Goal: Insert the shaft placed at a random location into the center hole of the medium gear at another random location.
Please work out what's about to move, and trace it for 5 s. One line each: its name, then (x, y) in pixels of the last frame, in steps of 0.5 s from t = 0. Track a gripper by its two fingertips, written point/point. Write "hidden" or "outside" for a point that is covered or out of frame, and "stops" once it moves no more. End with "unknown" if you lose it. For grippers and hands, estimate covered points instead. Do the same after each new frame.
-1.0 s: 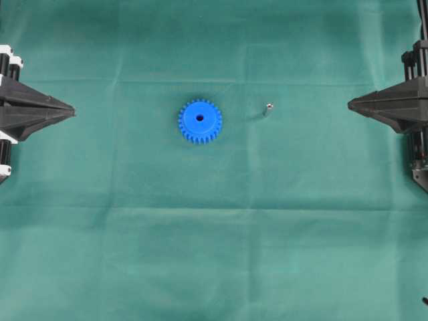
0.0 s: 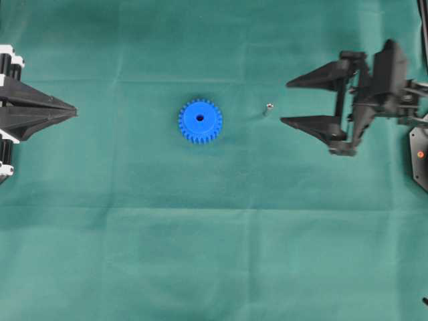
small metal shaft: (268, 110) (268, 110) (268, 110) (268, 107) (267, 105) (267, 102) (259, 101) (237, 105) (208, 109) (199, 110) (199, 111)
robot's right gripper: (279, 120)/(284, 82) (262, 121)/(269, 89) (260, 121)/(266, 93) (262, 109)/(263, 104) (261, 107)/(262, 102) (261, 99)/(263, 93) (261, 98)/(262, 93) (230, 102)/(231, 96) (198, 107)/(199, 101) (192, 107)/(193, 101) (191, 107)/(192, 102)

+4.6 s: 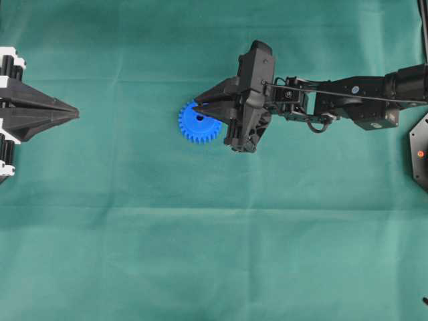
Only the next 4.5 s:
robot's right gripper: (191, 107)/(192, 101) (191, 108)/(192, 102) (191, 113)/(192, 107) (191, 115)/(192, 110) (191, 117)/(192, 112) (191, 118)/(192, 112) (189, 133)/(194, 100) (189, 123)/(194, 91) (200, 124)/(206, 92) (230, 127)/(235, 94)

